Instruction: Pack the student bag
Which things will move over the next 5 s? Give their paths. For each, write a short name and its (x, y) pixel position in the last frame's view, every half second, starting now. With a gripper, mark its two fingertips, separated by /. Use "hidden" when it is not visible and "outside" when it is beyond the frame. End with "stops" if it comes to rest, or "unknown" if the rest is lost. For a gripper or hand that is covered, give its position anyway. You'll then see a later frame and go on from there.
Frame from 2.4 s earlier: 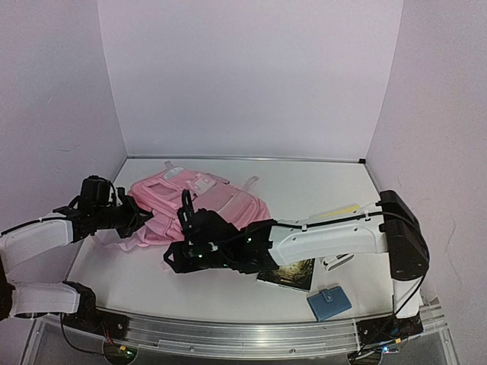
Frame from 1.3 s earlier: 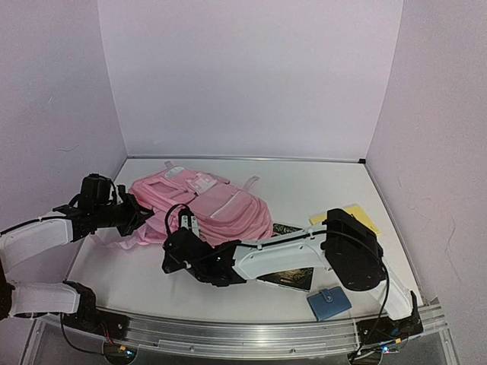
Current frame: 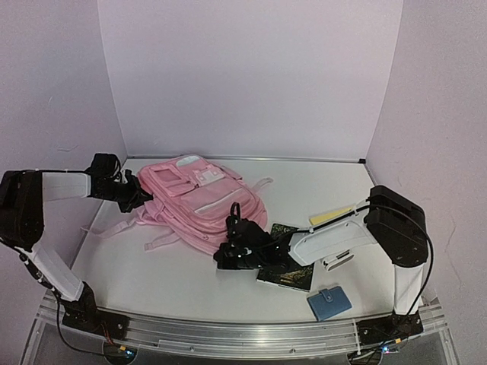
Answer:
pink backpack: (201, 202) (206, 204) (205, 205) (204, 205) (197, 208) (196, 210) (198, 214) (198, 218) stops
left gripper: (153, 196)/(151, 199) (160, 200)/(149, 217) (177, 225)/(167, 240) (181, 234)/(178, 237) (170, 227)/(165, 234) (160, 209)/(147, 221) (192, 223)/(183, 232) (228, 242)/(224, 247) (233, 239)/(229, 244) (233, 233)/(224, 242) (227, 233)/(217, 244)
right gripper: (214, 255)/(215, 259) (193, 259)/(194, 263) (188, 261)/(190, 265) (196, 258)/(197, 262) (219, 245)/(220, 250) (245, 233)/(247, 237) (242, 236)/(245, 240) (237, 240)/(239, 244) (240, 239)/(242, 242) (246, 231)/(248, 235) (254, 225)/(256, 230)

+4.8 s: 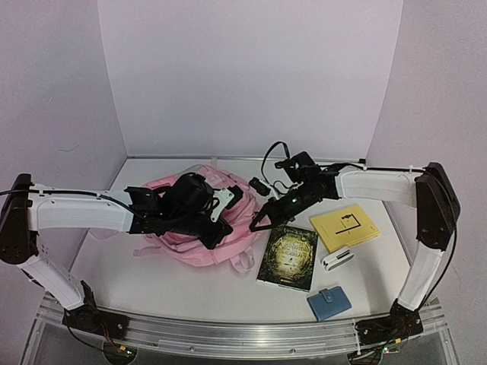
pink backpack: (202, 216) (198, 220) (194, 224) (188, 229) stops
left gripper: (233, 229)/(221, 241) (217, 240)/(212, 248) (210, 248)/(207, 255) (204, 258)/(201, 265) (201, 264)/(197, 271) (195, 260)/(192, 266) (188, 256)/(186, 261) stops
right gripper: (250, 227)/(251, 231) (260, 224)/(263, 228) (248, 230)/(250, 235) (227, 238)/(229, 242) (216, 238)/(218, 242) (209, 248)/(212, 252) (203, 259)/(205, 263) (198, 257)/(199, 261) (196, 257)/(198, 260) (197, 259)/(200, 262) (198, 260)/(200, 264)

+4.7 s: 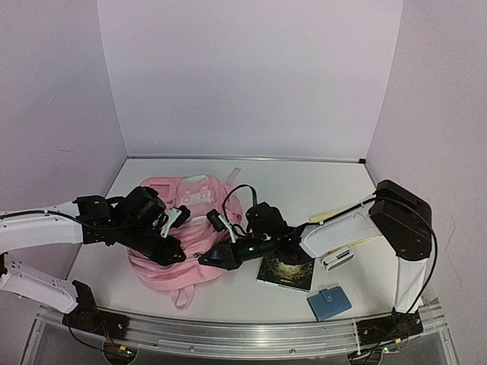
pink backpack: (185, 231) (185, 232) (186, 232) (186, 231) (185, 229) (182, 227) (181, 228) (191, 224) (202, 220) stops
left gripper: (186, 256)/(183, 260) (186, 257)/(184, 261) (186, 258)/(184, 262) (186, 255)/(184, 259) (184, 253)/(181, 257) (176, 252)/(173, 256) (176, 254)/(173, 258) (178, 251)/(175, 256) (180, 247)/(177, 251) (179, 240)/(177, 243) (179, 241)/(177, 244)
right gripper: (198, 259)/(200, 263) (198, 260)/(201, 264) (199, 260)/(201, 264) (206, 254)/(208, 258) (216, 245)/(218, 248) (228, 234)/(230, 238) (211, 244)/(213, 248) (218, 243)/(220, 247) (224, 242)/(227, 246) (212, 247)/(214, 252) (198, 255)/(199, 260)

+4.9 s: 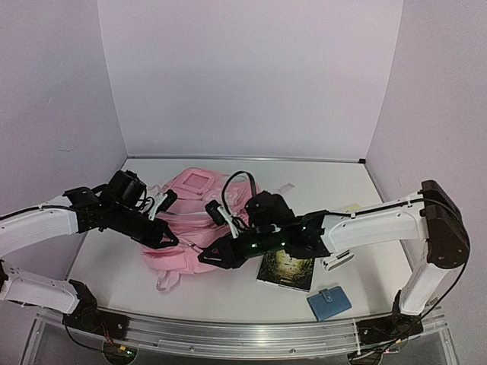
left gripper: (179, 241)/(177, 244) (180, 241)/(177, 245) (180, 241)/(177, 244) (180, 240)/(177, 243) (188, 236)/(185, 240) (197, 241)/(194, 244) (194, 246)/(191, 249) stops
right gripper: (198, 256)/(199, 261) (197, 250)/(199, 255) (195, 249)/(197, 253) (193, 247)/(195, 252) (203, 242)/(205, 247) (213, 245)/(215, 250) (209, 251)/(210, 256) (207, 252)/(208, 257) (209, 250)/(210, 255) (210, 248)/(212, 253) (224, 242)/(226, 246)

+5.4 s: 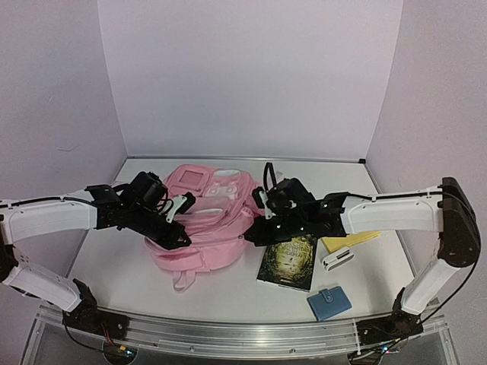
left gripper: (191, 242)/(189, 246) (187, 231)/(185, 234) (182, 219)/(180, 223) (177, 210)/(175, 214) (167, 226)/(150, 236) (167, 229)/(152, 238) (165, 228)/(154, 237) (169, 217)/(157, 224) (170, 202)/(153, 212) (164, 216)/(149, 227) (156, 234)/(144, 244)
right gripper: (243, 235)/(246, 239) (246, 224)/(248, 228) (249, 212)/(251, 216) (251, 202)/(253, 205) (241, 205)/(243, 208) (239, 207)/(240, 211) (240, 210)/(242, 214) (238, 226)/(239, 229) (227, 235)/(229, 239) (224, 234)/(226, 238) (221, 231)/(223, 235)

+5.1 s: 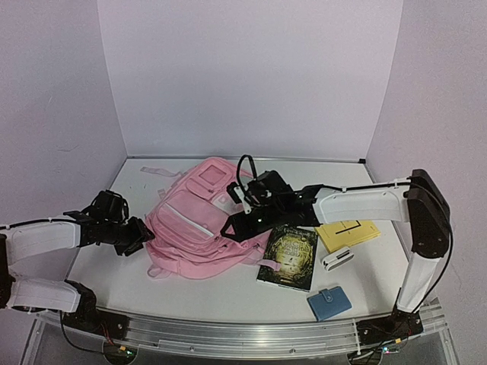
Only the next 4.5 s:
pink backpack: (208, 219) (208, 219) (208, 219) (208, 219) (208, 219) (211, 219) (220, 217) (227, 214) stops
left gripper: (154, 236)/(144, 246) (154, 237)/(146, 245) (154, 238)/(148, 244) (154, 239)/(151, 243) (155, 237)/(151, 240) (159, 238)/(157, 241) (174, 238)/(169, 244) (187, 224)/(176, 233) (189, 194)/(173, 201) (190, 189)/(186, 193)
right gripper: (221, 231)/(222, 235) (210, 252)/(213, 258) (215, 248)/(219, 255) (213, 250)/(217, 257) (204, 251)/(208, 259) (184, 244)/(186, 249) (182, 240)/(184, 246) (193, 241)/(194, 247) (199, 242)/(202, 247) (201, 242)/(204, 247)

